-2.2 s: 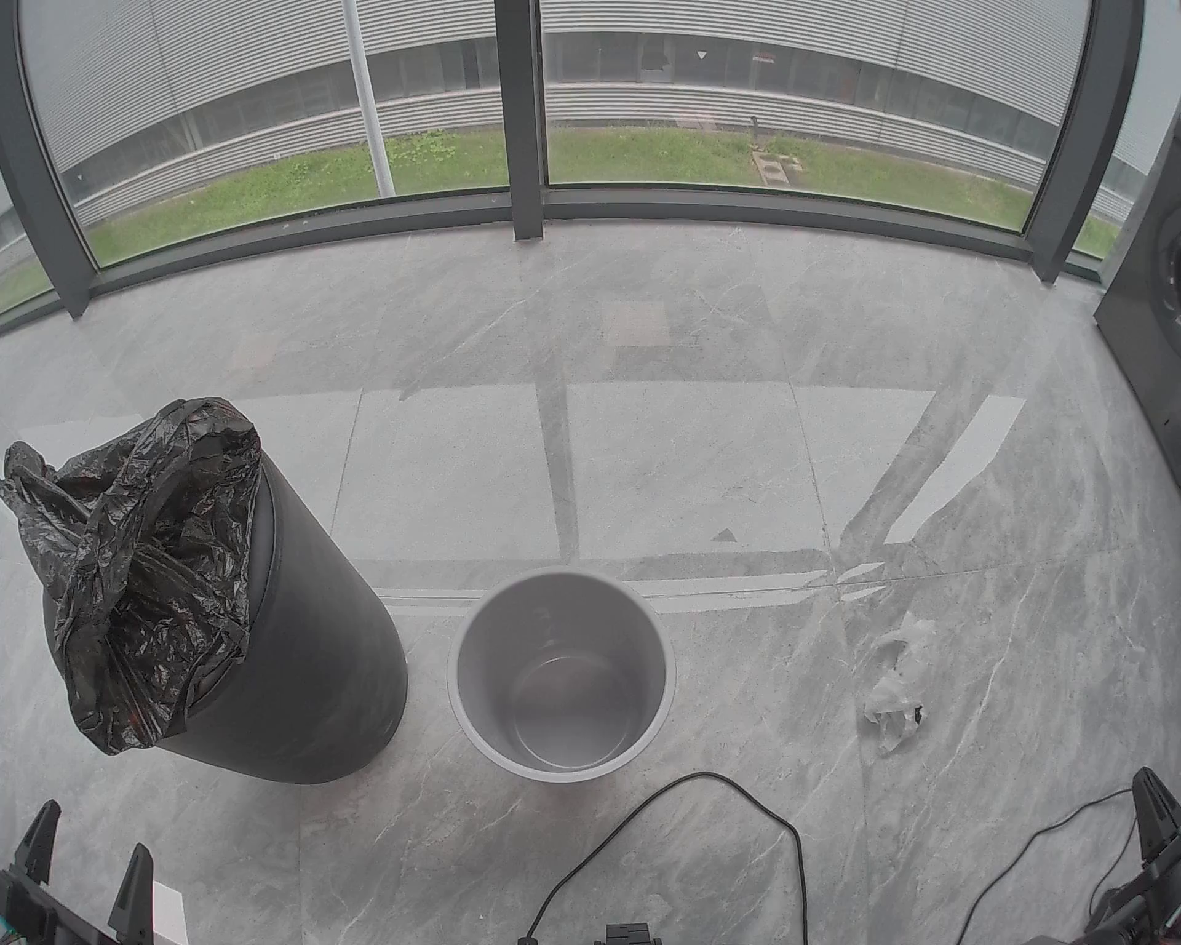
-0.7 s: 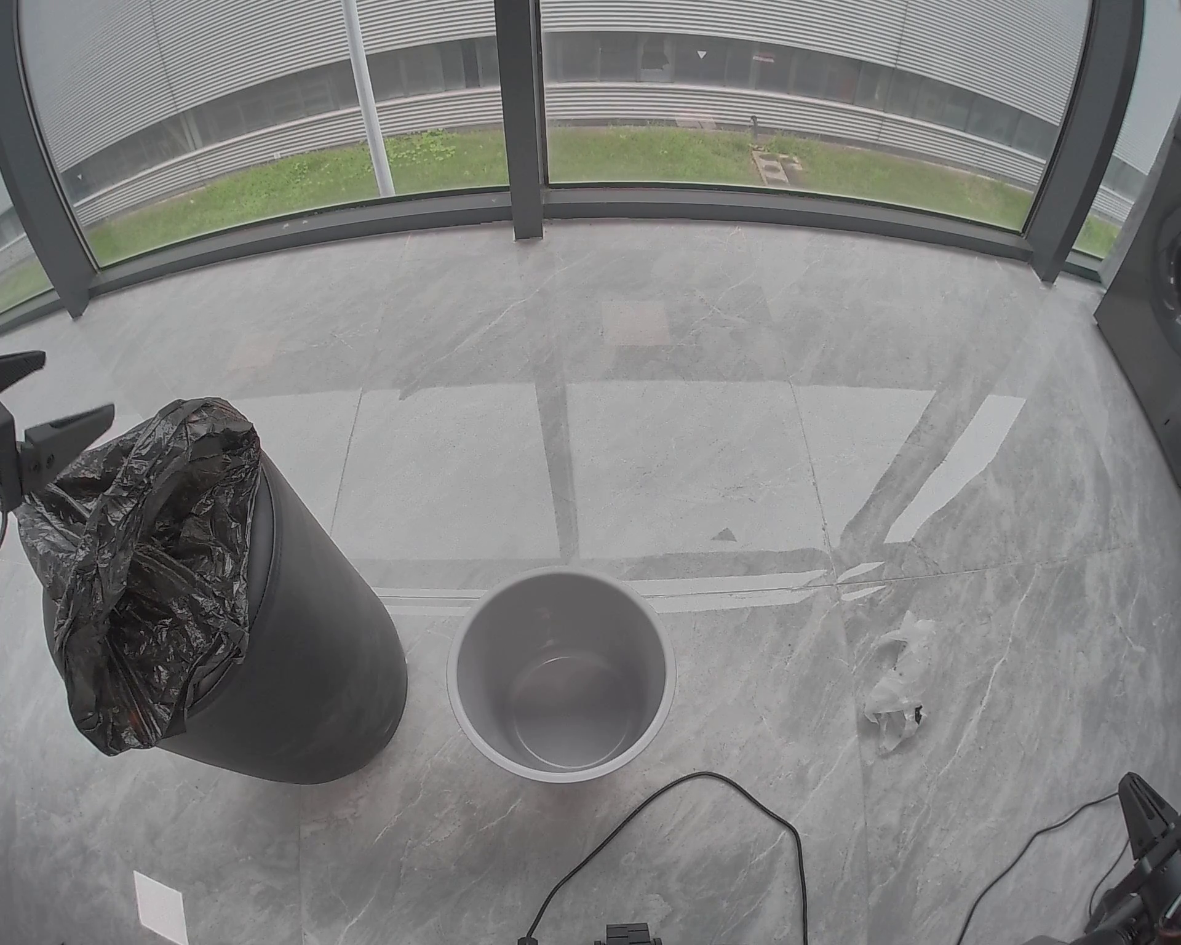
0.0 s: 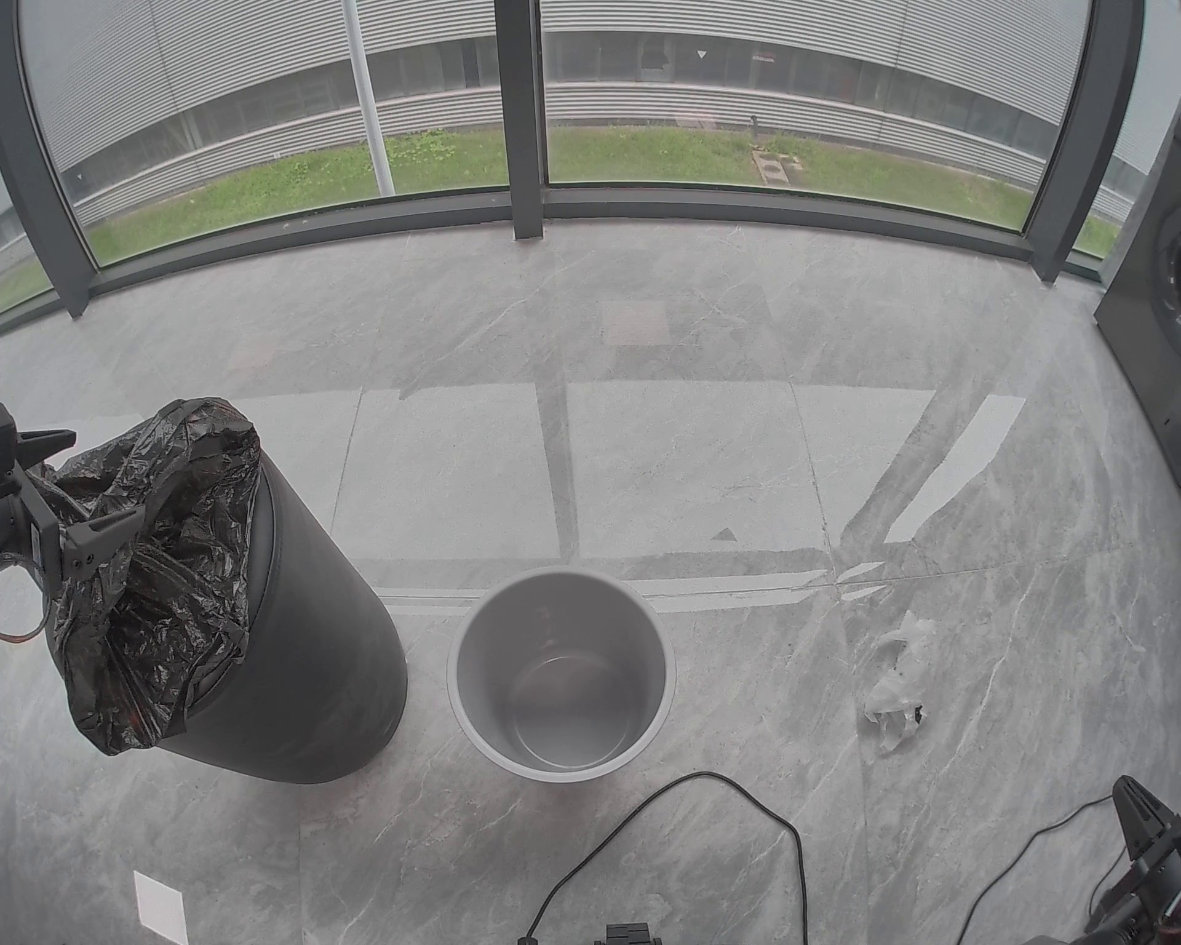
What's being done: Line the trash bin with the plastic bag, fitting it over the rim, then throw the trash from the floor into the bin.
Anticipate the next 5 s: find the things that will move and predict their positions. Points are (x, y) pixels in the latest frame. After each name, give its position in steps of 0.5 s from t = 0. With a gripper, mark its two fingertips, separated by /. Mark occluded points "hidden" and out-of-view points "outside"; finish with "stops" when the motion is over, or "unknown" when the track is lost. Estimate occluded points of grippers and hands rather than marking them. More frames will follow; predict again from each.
black plastic bag: (144, 563) (147, 564) (152, 571) (205, 544) (271, 508) (348, 480) (475, 482) (602, 483) (668, 447) (719, 401) (735, 396)
robot's left gripper: (74, 436)/(138, 508) (100, 472)/(166, 542) (132, 490)/(144, 502) (139, 489)/(142, 493) (129, 351)/(132, 355) (248, 332)/(250, 332) (455, 177)/(458, 170) (599, 266)/(603, 259) (660, 201)/(665, 193) (783, 145)/(787, 137) (799, 163)/(804, 155)
robot's right gripper: (1126, 778)/(1129, 776) (1125, 779)/(1129, 777) (1122, 781)/(1125, 778) (1121, 782)/(1124, 779) (1119, 783)/(1122, 781) (1116, 785)/(1119, 783) (1113, 787)/(1116, 784) (1126, 748)/(1162, 711) (1059, 499)/(1100, 472) (901, 412)/(962, 436) (908, 432)/(953, 472)

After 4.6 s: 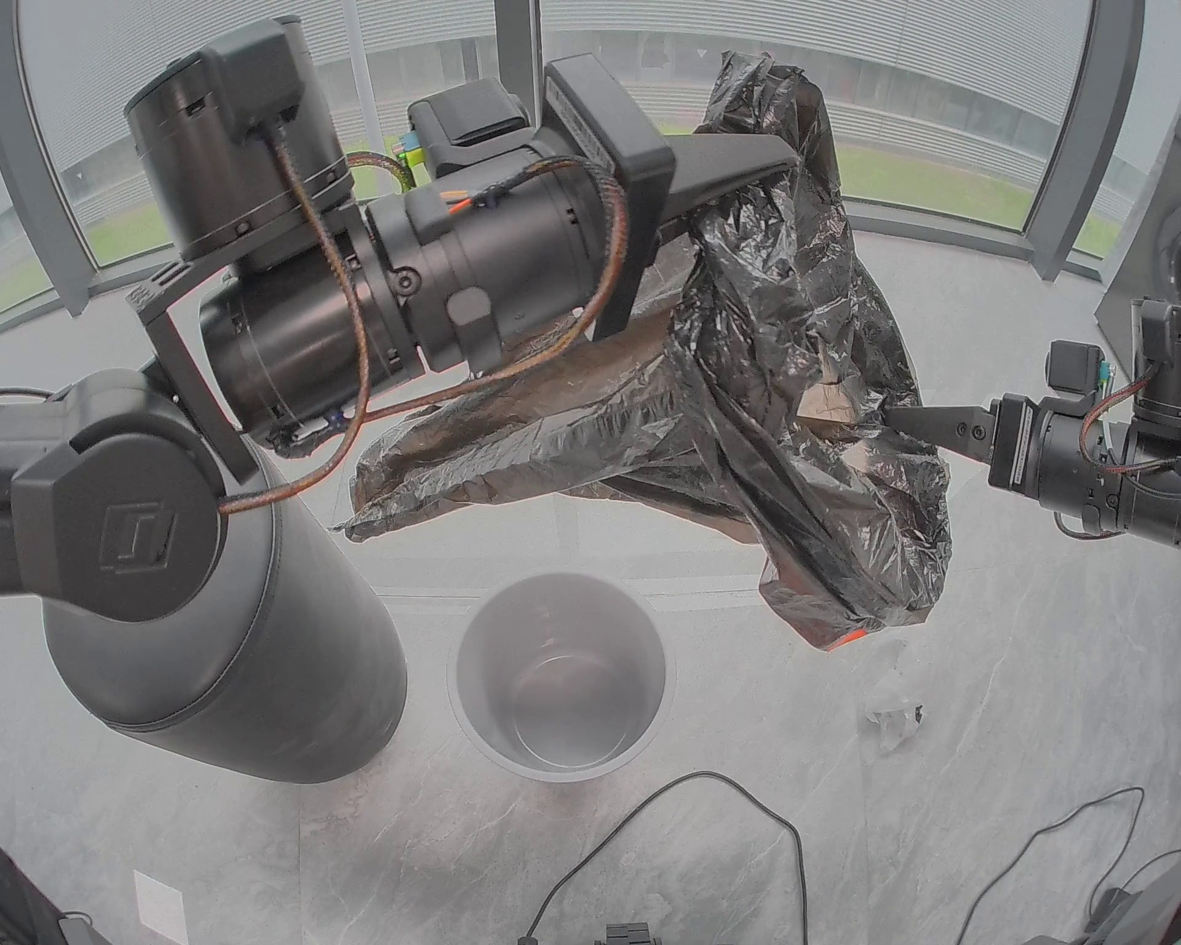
black plastic bag: (729, 391) (737, 397) (753, 394) (774, 401) (805, 442) (706, 504) (655, 531) (638, 548) (642, 566) (646, 584) (628, 604)
robot's left gripper: (790, 153)/(795, 146) (803, 161)/(807, 153) (811, 138)/(815, 130) (816, 125)/(819, 117) (735, 258)/(739, 251) (608, 381)/(612, 375) (562, 438)/(566, 433) (592, 457)/(596, 452) (580, 463)/(584, 459) (580, 504)/(584, 502) (549, 567)/(554, 567)
robot's right gripper: (897, 406)/(958, 433) (916, 465)/(958, 500) (948, 525)/(969, 541) (970, 523)/(971, 524) (1000, 454)/(1000, 456) (851, 444)/(853, 446) (714, 470)/(717, 472) (752, 433)/(755, 435) (772, 504)/(775, 505) (736, 517)/(740, 518) (685, 562)/(689, 562)

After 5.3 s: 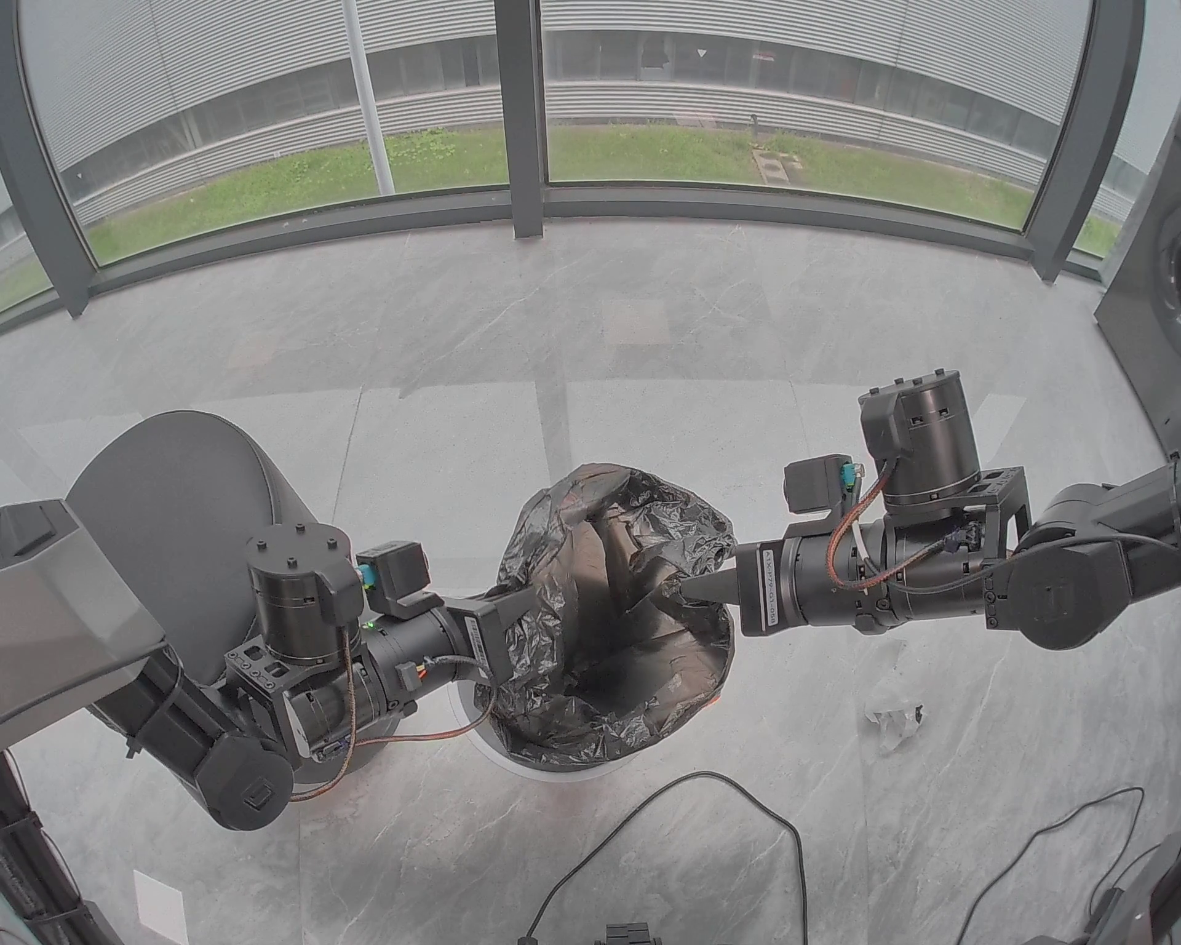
black plastic bag: (609, 616) (591, 619) (574, 621) (572, 631) (577, 633) (574, 636) (569, 644) (564, 652) (566, 654) (566, 657) (559, 662)
robot's left gripper: (530, 592)/(534, 592) (519, 636)/(523, 637) (481, 589)/(486, 590) (475, 614)/(480, 615) (471, 610)/(475, 611) (460, 612)/(464, 613) (453, 630)/(457, 631) (441, 647)/(446, 647) (438, 666)/(443, 666) (401, 656)/(483, 660) (379, 677)/(463, 681)
robot's right gripper: (687, 578)/(691, 577) (665, 582)/(669, 582) (647, 612)/(651, 611) (661, 616)/(665, 615) (668, 624)/(672, 624) (683, 630)/(687, 630) (695, 648)/(699, 648) (689, 658)/(693, 657) (686, 676)/(690, 675) (685, 673)/(688, 672) (664, 675)/(668, 674)

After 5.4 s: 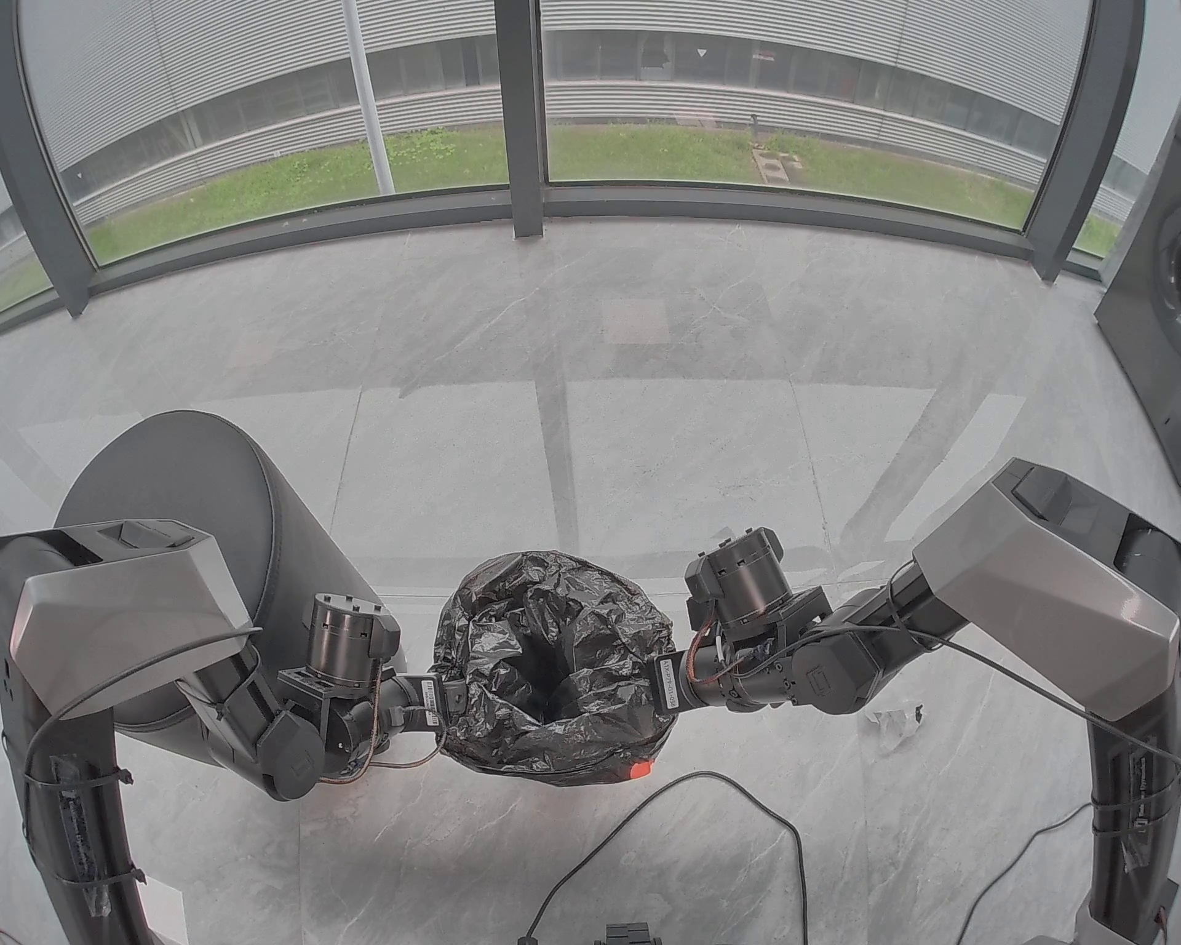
black plastic bag: (554, 666) (548, 668) (559, 674) (576, 668) (578, 666) (561, 650) (561, 648) (556, 651) stops
robot's left gripper: (383, 683)/(468, 683) (381, 697)/(466, 695) (399, 707)/(482, 706) (413, 703)/(495, 701) (418, 703)/(500, 700) (415, 687)/(500, 682) (408, 672)/(495, 666) (392, 668)/(481, 662) (399, 714)/(489, 715) (400, 714)/(490, 715) (394, 728)/(484, 731)
robot's right gripper: (658, 672)/(662, 672) (644, 663)/(648, 662) (644, 675)/(648, 675) (672, 654)/(675, 654) (672, 651)/(676, 650) (659, 658)/(663, 658) (658, 653)/(662, 652) (651, 678)/(655, 677) (640, 675)/(643, 674) (602, 691)/(687, 671) (621, 694)/(706, 674)

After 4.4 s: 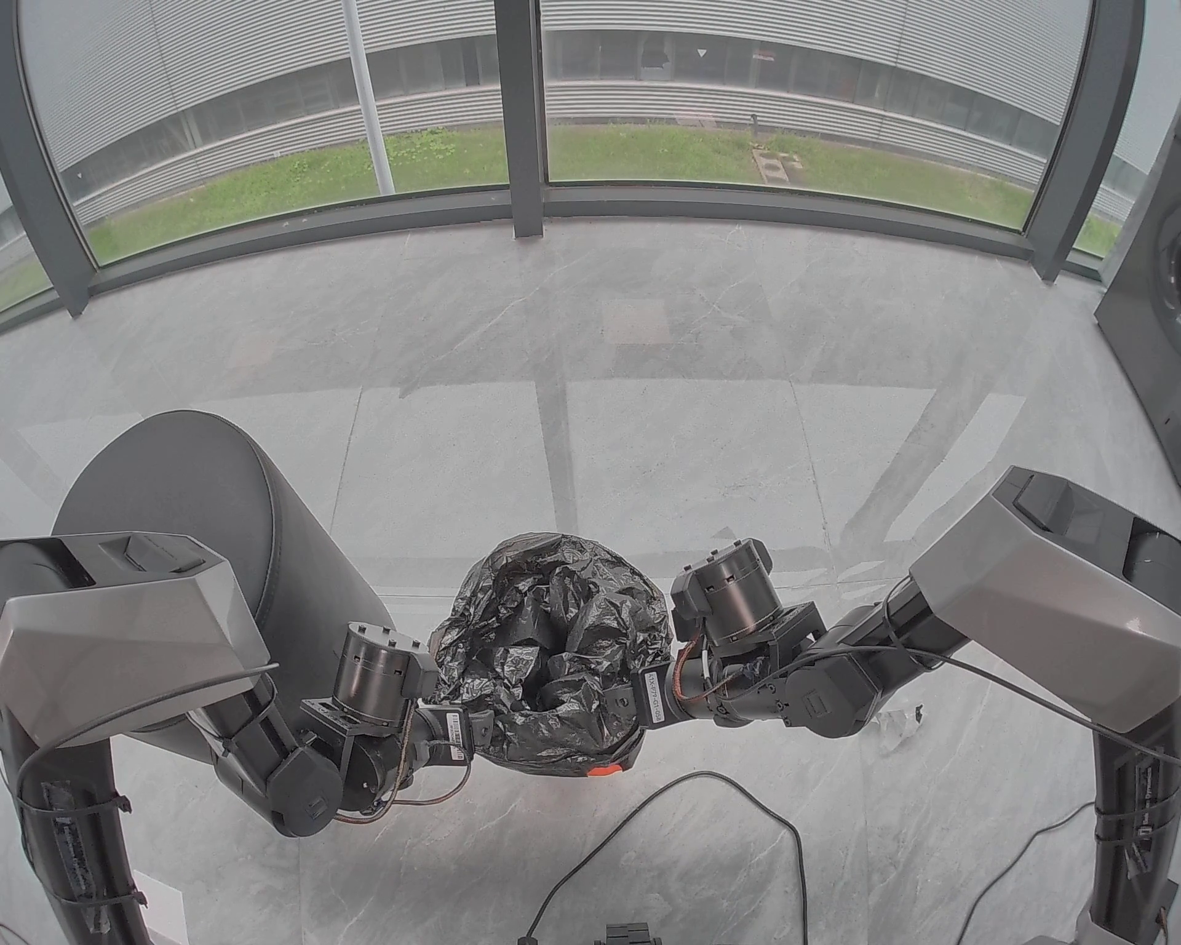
robot's left gripper: (400, 714)/(490, 714) (397, 722)/(487, 723) (392, 746)/(483, 750) (393, 741)/(484, 745) (396, 711)/(488, 711) (448, 592)/(531, 557) (451, 621)/(513, 549) (445, 621)/(499, 543) (444, 644)/(498, 570) (424, 629)/(474, 558) (421, 621)/(473, 549)
robot's right gripper: (604, 689)/(683, 671) (619, 695)/(704, 674) (624, 684)/(711, 665) (628, 670)/(717, 651) (630, 659)/(720, 641) (649, 644)/(739, 628) (662, 642)/(753, 625) (666, 645)/(758, 627) (668, 651)/(759, 633) (668, 658)/(760, 638) (667, 663)/(758, 642)

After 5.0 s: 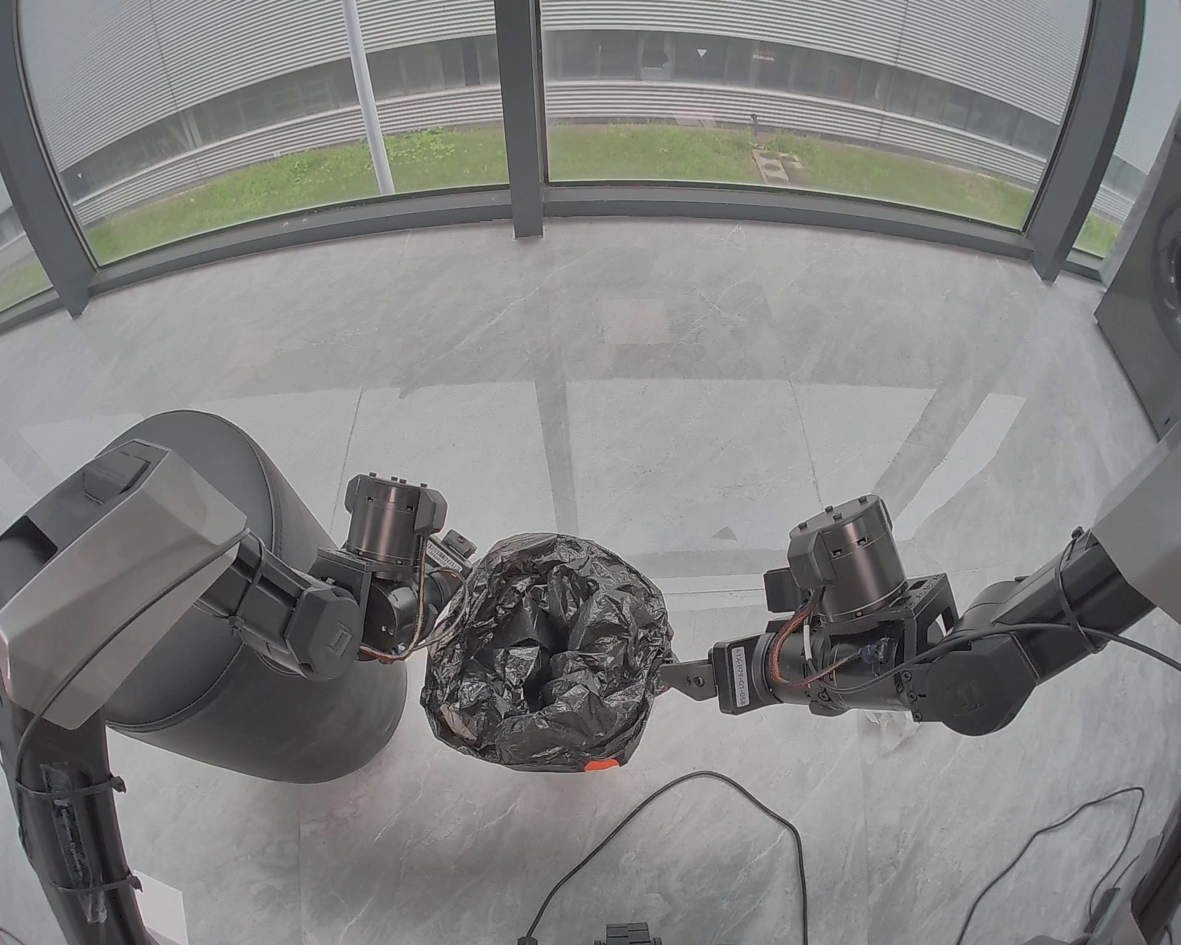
robot's left gripper: (421, 621)/(473, 549) (456, 630)/(517, 562) (434, 608)/(491, 545) (446, 595)/(504, 529) (478, 604)/(537, 540) (465, 589)/(520, 526) (459, 574)/(515, 517) (456, 595)/(513, 540) (437, 535)/(495, 480) (487, 570)/(555, 519) (489, 543)/(577, 529)
robot's right gripper: (667, 663)/(758, 642) (668, 663)/(760, 643) (677, 667)/(768, 646) (681, 674)/(773, 651) (684, 673)/(775, 651) (687, 679)/(777, 656) (690, 686)/(781, 662) (691, 684)/(782, 661) (684, 702)/(775, 674) (650, 696)/(739, 671) (639, 678)/(726, 659)

